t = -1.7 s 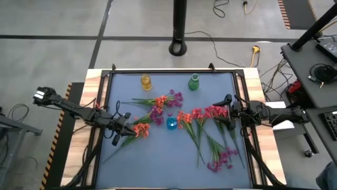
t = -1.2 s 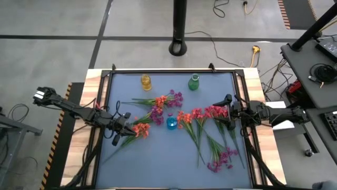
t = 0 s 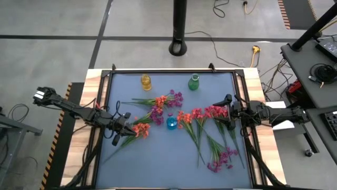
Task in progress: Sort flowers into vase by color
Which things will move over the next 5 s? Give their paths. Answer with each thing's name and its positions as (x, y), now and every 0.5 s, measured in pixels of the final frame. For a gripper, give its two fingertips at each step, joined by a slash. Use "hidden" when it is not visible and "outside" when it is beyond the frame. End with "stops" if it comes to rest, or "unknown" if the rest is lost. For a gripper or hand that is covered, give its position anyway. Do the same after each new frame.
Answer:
purple flower bunch: (147, 118) (147, 118) (147, 118) (147, 118) (147, 118) (147, 118) (147, 118) (147, 118) (147, 118) (146, 116) (143, 112)
robot's left gripper: (136, 135)/(136, 135) (136, 135)/(136, 135) (137, 134)/(137, 134) (136, 122)/(136, 122) (136, 118)/(136, 118) (143, 121)/(143, 121) (134, 123)/(134, 123) (126, 120)/(128, 125) (127, 122)/(129, 126) (128, 124)/(129, 124) (129, 125)/(129, 125)
robot's right gripper: (212, 119)/(211, 107) (212, 119)/(211, 107) (212, 119)/(211, 107) (211, 117)/(211, 105) (211, 111)/(212, 102) (211, 109)/(212, 101) (210, 105)/(212, 98) (202, 109)/(205, 100) (200, 109)/(204, 99) (201, 111)/(203, 102) (201, 114)/(203, 104)

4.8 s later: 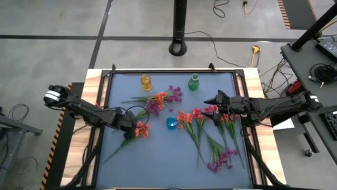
purple flower bunch: (143, 113) (144, 111) (148, 100) (157, 94) (159, 91) (162, 91) (166, 93) (166, 98) (162, 104) (160, 105) (158, 106)
robot's left gripper: (128, 124)/(128, 124) (127, 120)/(127, 120) (125, 112)/(125, 112) (155, 111)/(155, 111) (162, 109)/(162, 109) (168, 110)/(168, 110) (171, 112)/(171, 112) (171, 113)/(172, 114) (171, 114)/(173, 118) (169, 115)/(172, 122) (158, 118)/(161, 126)

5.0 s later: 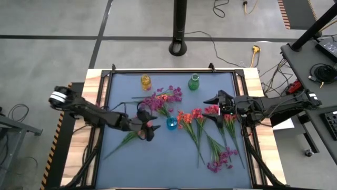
pink flower bunch: (217, 121) (217, 121) (217, 121) (217, 121) (217, 121) (217, 121) (217, 121) (217, 121) (216, 121) (215, 116) (212, 103)
robot's left gripper: (157, 119)/(160, 126) (143, 122)/(146, 128) (142, 116)/(145, 123) (142, 116)/(146, 124) (141, 113)/(144, 121) (140, 111)/(143, 120) (140, 110)/(144, 118) (140, 108)/(144, 116) stops
robot's right gripper: (202, 114)/(203, 103) (201, 118)/(206, 109) (205, 124)/(213, 117) (212, 129)/(221, 122) (218, 131)/(228, 126) (217, 137)/(227, 131) (218, 134)/(227, 130) (217, 134)/(222, 132) (219, 132)/(219, 132) (218, 129)/(219, 129) (214, 113)/(215, 113)

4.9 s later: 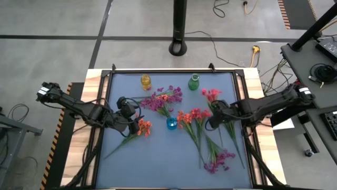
pink flower bunch: (214, 107) (207, 93) (211, 76) (215, 59) (213, 51) (208, 52) (203, 58) (200, 58) stops
robot's left gripper: (140, 107)/(144, 115) (141, 107)/(145, 115) (140, 108)/(145, 115) (139, 104)/(143, 112) (138, 104)/(142, 112) (138, 104)/(142, 112) (138, 104)/(142, 112) (138, 104)/(142, 112) (136, 119)/(139, 126) (126, 131)/(130, 138) (123, 136)/(129, 145)
robot's right gripper: (215, 118)/(215, 117) (207, 106)/(207, 105) (195, 97)/(196, 96) (201, 72)/(202, 71) (202, 59)/(203, 58) (199, 62)/(199, 61) (197, 67)/(201, 64) (200, 75)/(208, 69) (200, 87)/(208, 80) (199, 94)/(205, 86) (199, 100)/(205, 92)

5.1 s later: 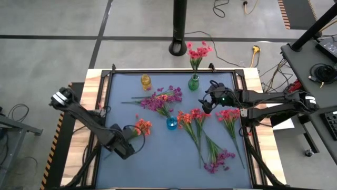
orange flower bunch: (133, 135) (133, 135) (132, 134) (130, 116) (122, 85) (124, 53) (131, 51) (138, 51) (142, 51) (142, 53) (143, 59)
robot's left gripper: (123, 136)/(129, 145) (124, 138)/(128, 143) (125, 141)/(125, 141) (126, 126)/(126, 126) (123, 95)/(124, 96) (126, 67)/(126, 67) (138, 62)/(138, 62) (142, 62)/(142, 62) (144, 59)/(145, 60) (144, 64)/(145, 64) (143, 67)/(145, 69)
robot's right gripper: (198, 100)/(204, 92) (198, 101)/(204, 93) (198, 103)/(203, 95) (198, 103)/(203, 95) (196, 104)/(202, 96) (195, 103)/(200, 95) (193, 102)/(198, 94) stops

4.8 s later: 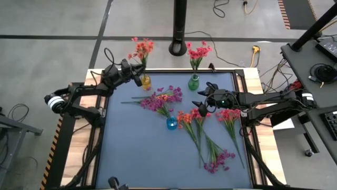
orange flower bunch: (143, 55) (142, 66) (144, 65) (146, 64) stops
robot's left gripper: (145, 65)/(146, 67) (141, 72)/(144, 75) (140, 79)/(143, 83) (137, 90)/(140, 95) (141, 103)/(142, 111) (139, 98)/(141, 106) (140, 98)/(142, 106) (140, 103)/(141, 108) (140, 105)/(140, 107) (139, 107)/(139, 107) (140, 103)/(140, 103)
robot's right gripper: (192, 102)/(197, 93) (192, 102)/(197, 94) (192, 102)/(197, 94) (194, 104)/(199, 96) (198, 113)/(203, 106) (204, 118)/(208, 111) stops

